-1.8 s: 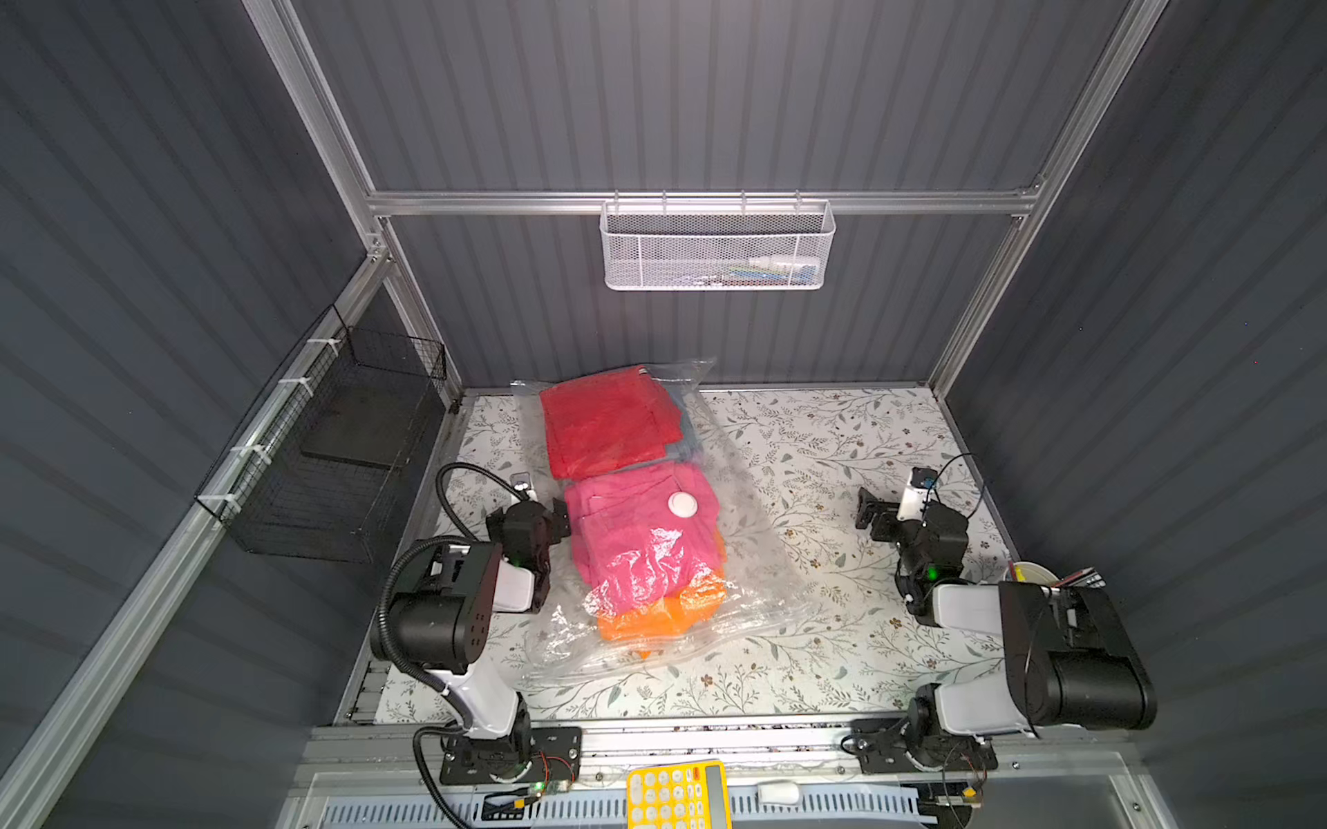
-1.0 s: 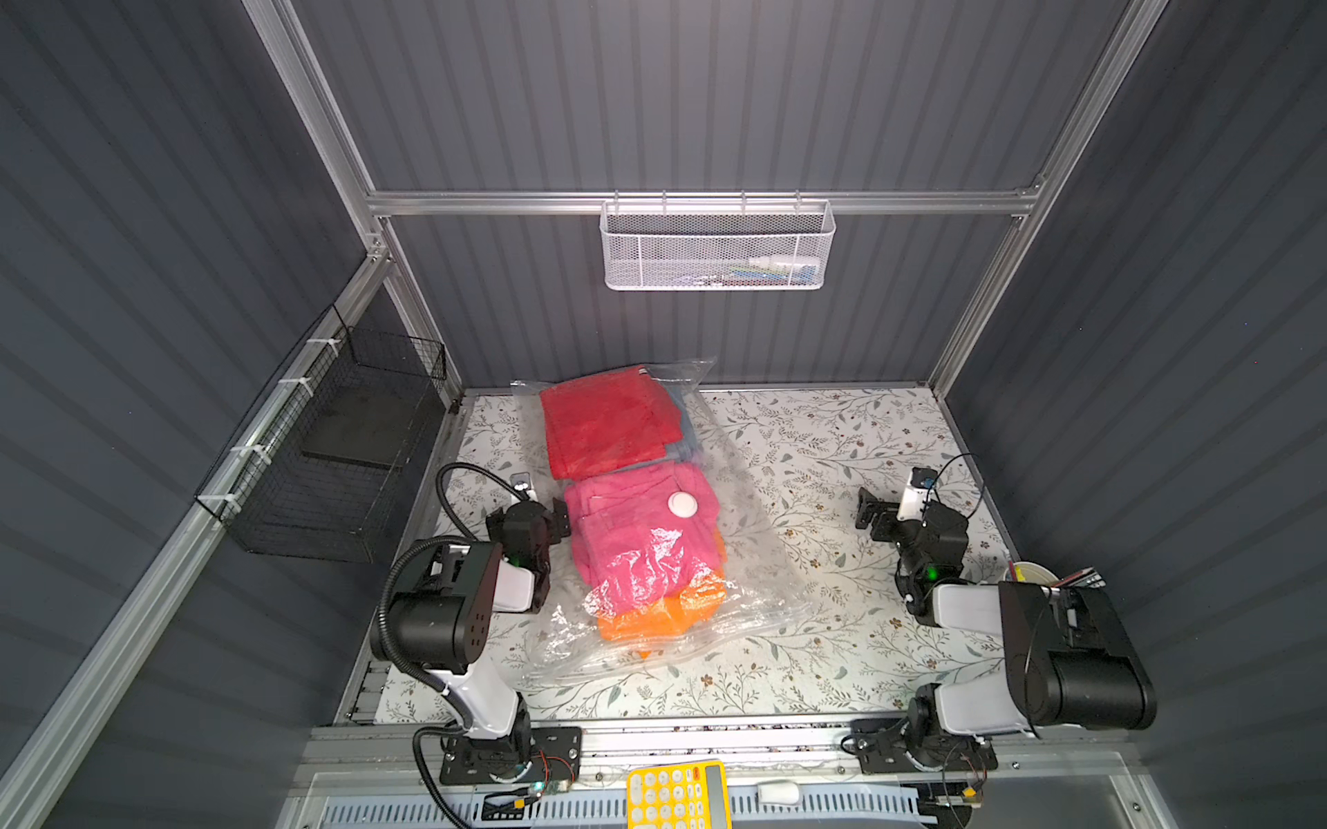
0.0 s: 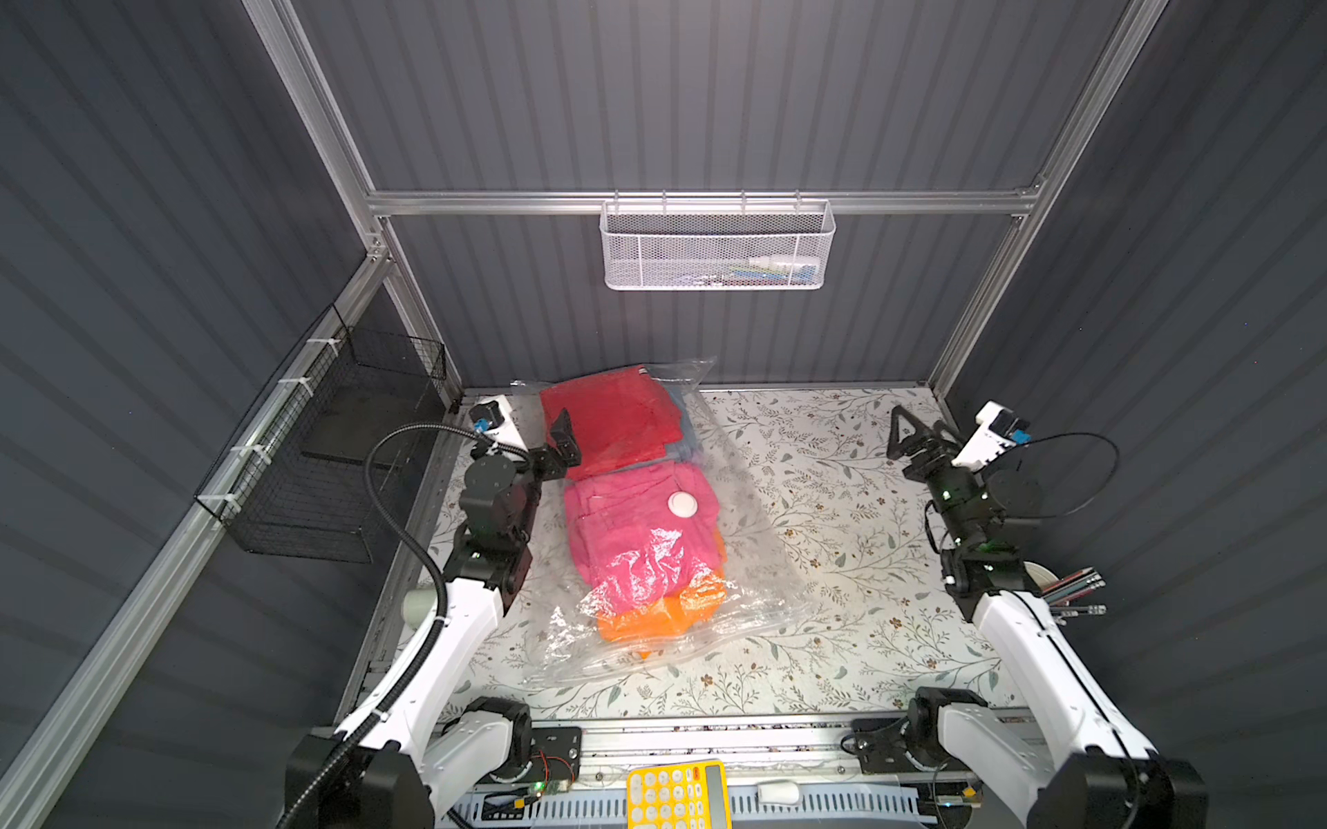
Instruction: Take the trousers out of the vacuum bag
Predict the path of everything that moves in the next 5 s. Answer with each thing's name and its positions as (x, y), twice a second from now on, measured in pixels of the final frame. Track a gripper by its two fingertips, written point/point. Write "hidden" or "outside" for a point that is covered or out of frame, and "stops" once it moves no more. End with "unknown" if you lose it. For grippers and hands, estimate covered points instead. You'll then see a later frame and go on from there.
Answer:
left gripper: (564, 410)/(578, 454) (601, 499)/(626, 523) (631, 575)/(663, 585) (641, 610)/(672, 618) (652, 613)/(683, 621) (655, 606)/(678, 608) (663, 600)/(681, 601) (672, 594)/(684, 594) (682, 581)/(691, 581) stops
right gripper: (896, 406)/(889, 456) (868, 442)/(869, 481) (848, 468)/(854, 500) (845, 473)/(853, 506) (824, 503)/(840, 533) (803, 526)/(825, 554) (798, 535)/(821, 566) (793, 543)/(818, 578) (746, 572)/(771, 607) (724, 573)/(746, 605) (727, 560)/(747, 592)

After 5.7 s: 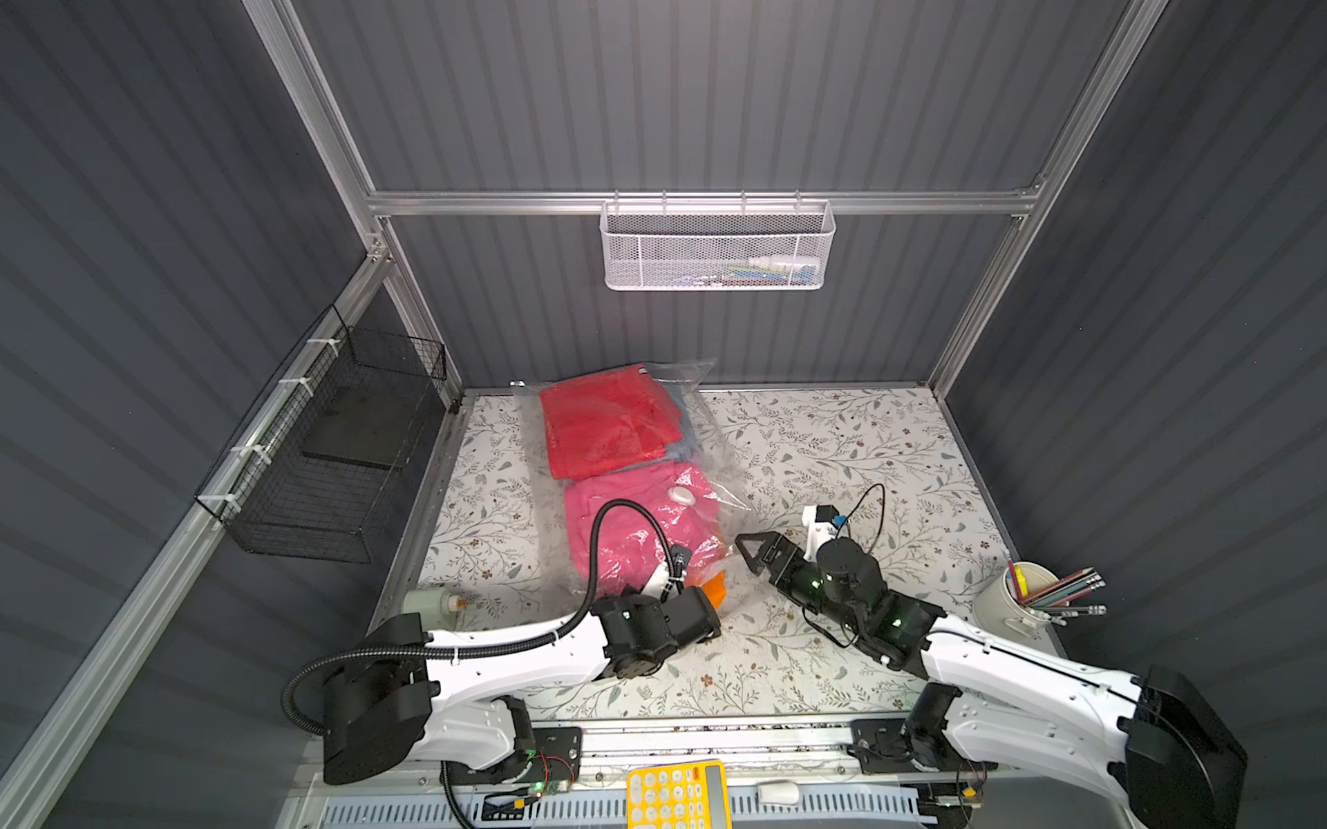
left gripper: (678, 578)/(686, 580) (677, 558)/(685, 560) (676, 537)/(685, 541) (675, 528)/(683, 532) (671, 527)/(679, 531) (668, 525)/(677, 529) (669, 521)/(677, 525) stops
right gripper: (736, 539)/(755, 572) (719, 550)/(729, 582) (701, 561)/(703, 591) (692, 563)/(690, 591) (691, 556)/(687, 582) (688, 552)/(684, 577) (686, 553)/(682, 577) (686, 556)/(682, 577) (686, 559)/(682, 578) (686, 551)/(683, 565) (687, 548)/(685, 558)

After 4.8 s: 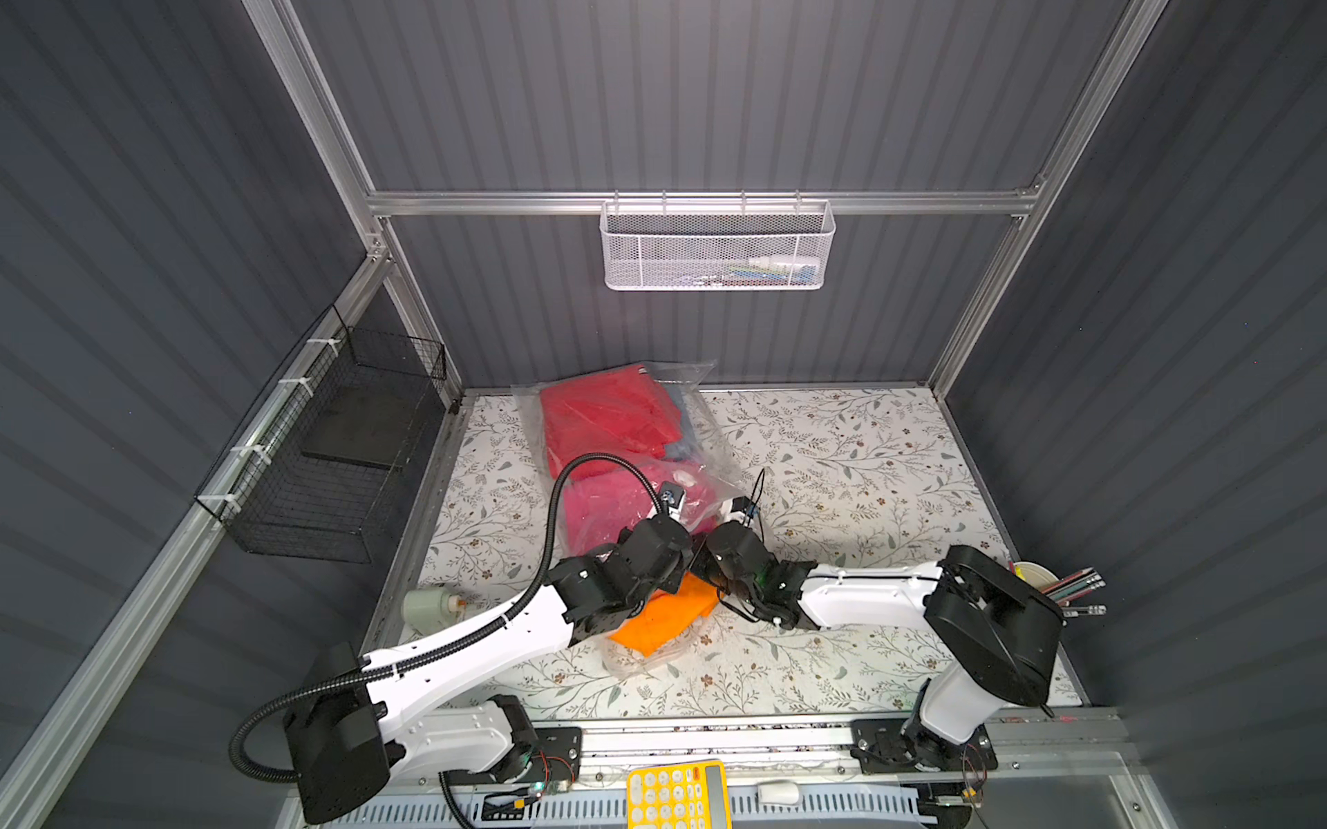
pink folded trousers: (641, 524) (644, 530) (646, 536) (647, 537) (647, 535) (645, 533) (662, 552) (679, 571) (696, 587) (713, 590) (743, 566)
right gripper: (686, 545)/(684, 555) (687, 552)/(685, 562) (688, 558)/(686, 569) (690, 554)/(688, 564) (690, 547)/(688, 558) (695, 541)/(693, 551) (701, 548)/(702, 558) (708, 554)/(712, 565) (716, 560)/(722, 570) (730, 560)/(735, 570) (767, 530)/(773, 540)

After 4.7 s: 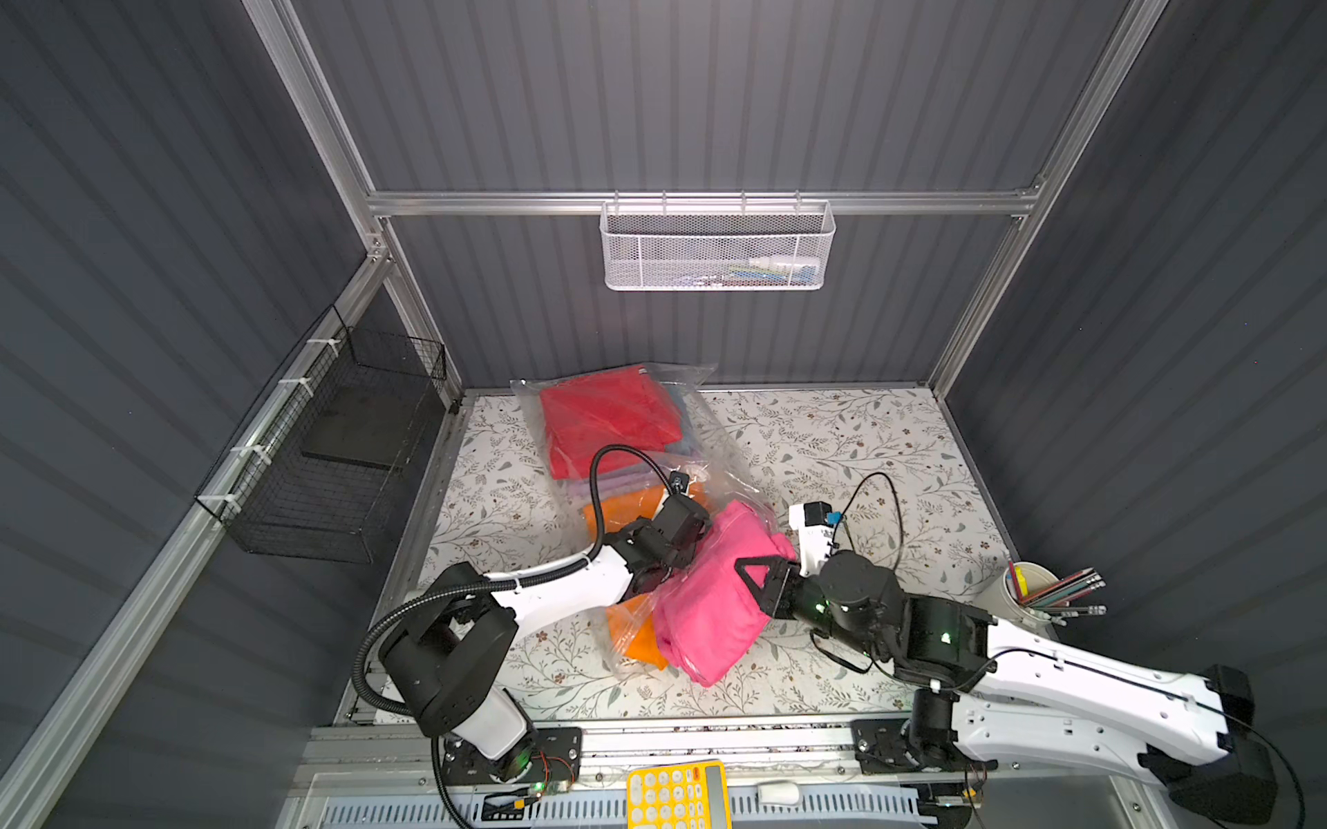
pink folded trousers: (719, 591) (759, 549) (860, 460) (843, 498) (835, 481) (821, 428) (805, 448) (801, 479) stops
left gripper: (690, 506)/(699, 510) (688, 506)/(697, 510) (676, 522)/(684, 526) (662, 521)/(670, 525) (656, 522)/(664, 526) stops
right gripper: (736, 560)/(740, 570) (788, 510)/(794, 520) (867, 437)/(873, 450) (858, 463)/(864, 474) (853, 444)/(858, 454) (840, 394)/(845, 405) (830, 427)/(836, 436) (832, 478)/(839, 488) (834, 472)/(841, 487) (839, 460)/(843, 482) (825, 457)/(825, 480)

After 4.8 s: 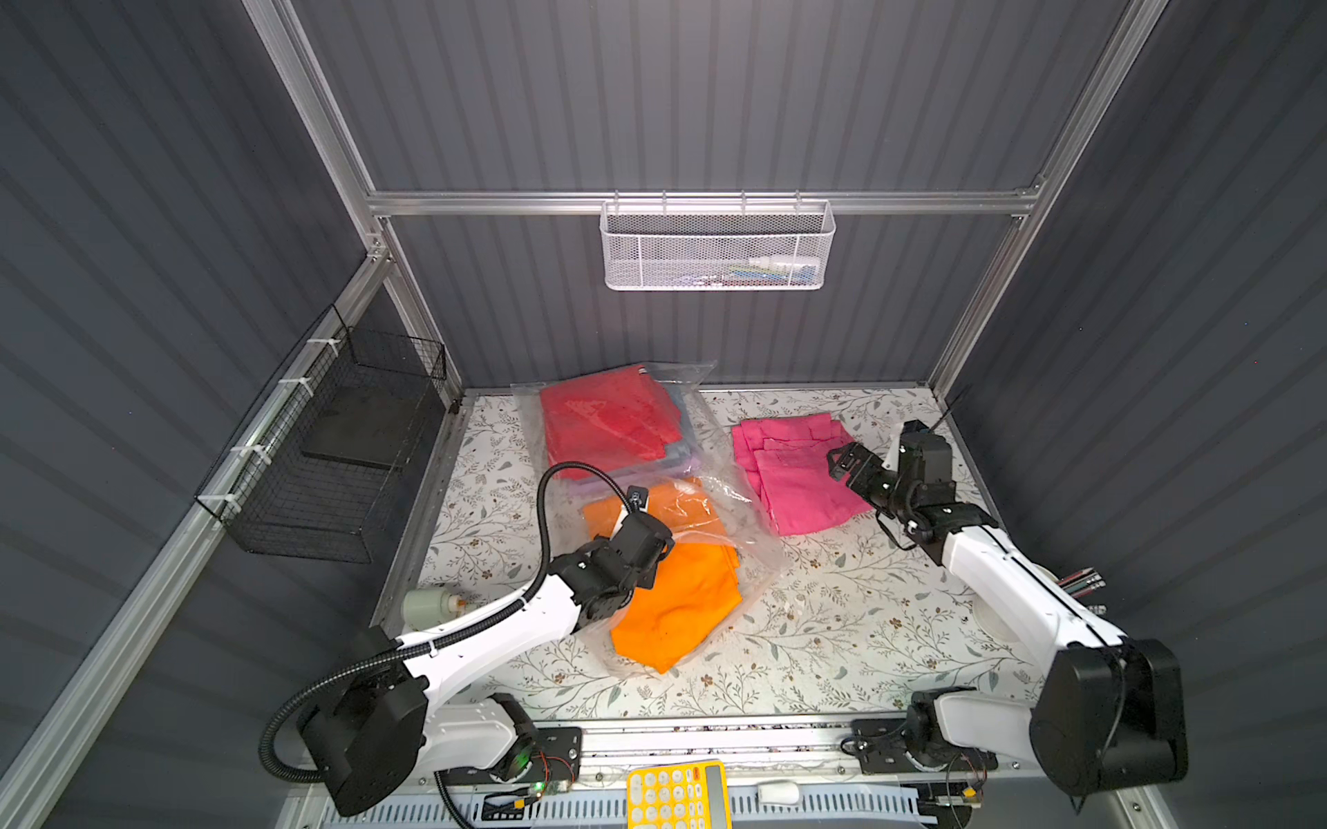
right gripper: (829, 452)/(833, 477) (815, 468)/(809, 487) (811, 437)/(804, 458) (795, 481)/(799, 516) (748, 531)/(761, 576) (704, 562)/(718, 602) (710, 574)/(719, 602) (706, 579)/(714, 606) (702, 581)/(710, 607) (700, 577)/(708, 600) (700, 570)/(707, 587)

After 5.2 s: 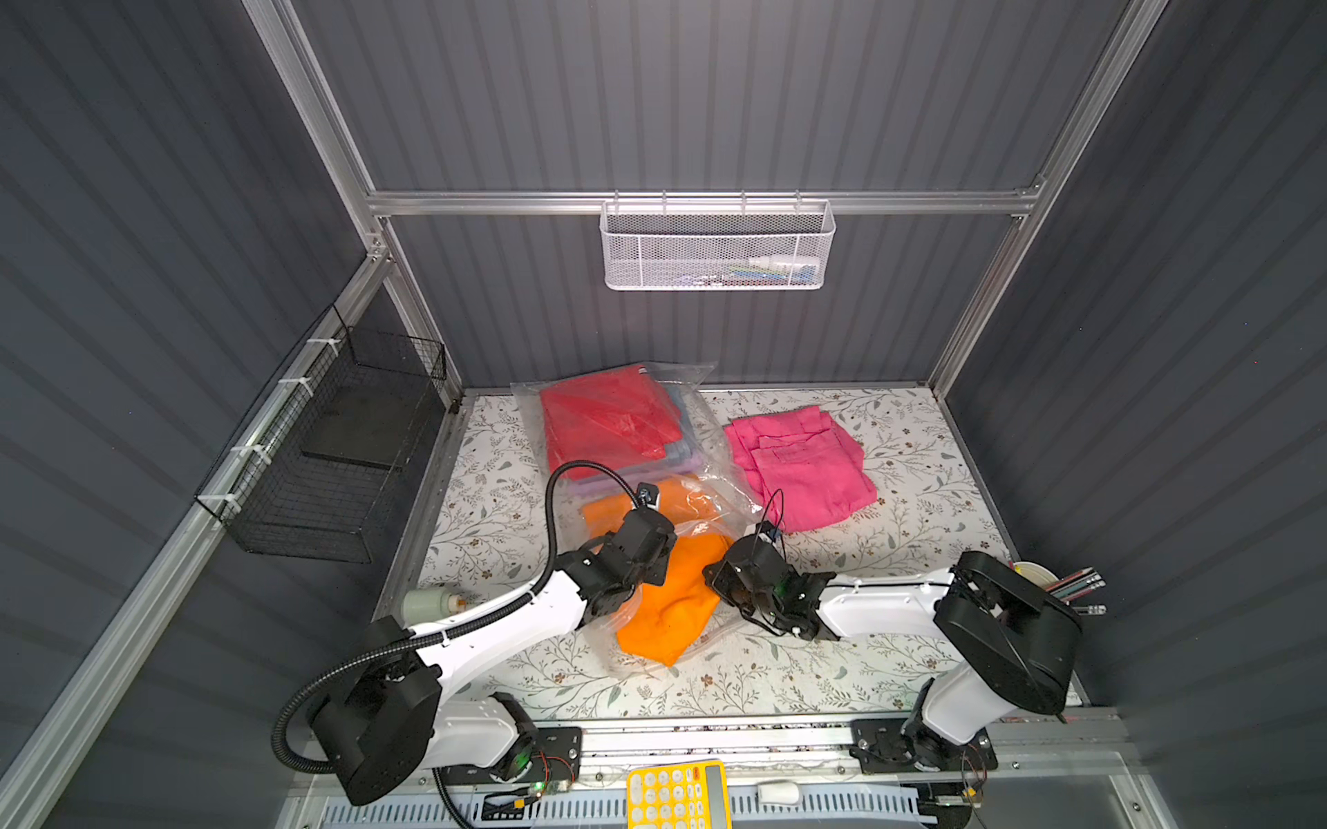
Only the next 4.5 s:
right gripper: (703, 568)/(709, 582) (704, 564)/(714, 581) (705, 572)/(720, 595) (707, 581)/(721, 606) (692, 570)/(702, 596) (689, 557)/(699, 580) (692, 555)/(700, 576) (688, 555)/(696, 573) (688, 555)/(695, 566) (692, 547)/(698, 555)

